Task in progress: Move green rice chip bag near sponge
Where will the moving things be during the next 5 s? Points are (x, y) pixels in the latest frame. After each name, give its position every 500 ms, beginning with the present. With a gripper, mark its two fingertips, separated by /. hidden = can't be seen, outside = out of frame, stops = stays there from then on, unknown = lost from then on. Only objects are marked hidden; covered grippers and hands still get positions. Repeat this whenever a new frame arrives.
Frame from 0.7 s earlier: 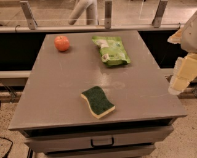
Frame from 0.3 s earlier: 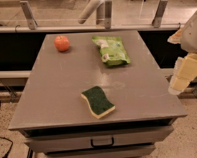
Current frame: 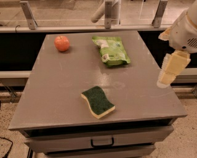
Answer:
green rice chip bag: (112, 51) (112, 51) (112, 51) (112, 51) (112, 51) (112, 51) (111, 50) (113, 51) (112, 56) (110, 62) (107, 70)
robot gripper: (162, 86)/(159, 37) (146, 78)/(146, 35) (134, 74)/(135, 36) (124, 72)/(125, 38) (118, 70)/(120, 41) (114, 66)/(116, 46) (113, 62)/(114, 54) (114, 57)/(114, 51) (114, 56)/(114, 52) (113, 60)/(112, 56) (110, 69)/(109, 63)

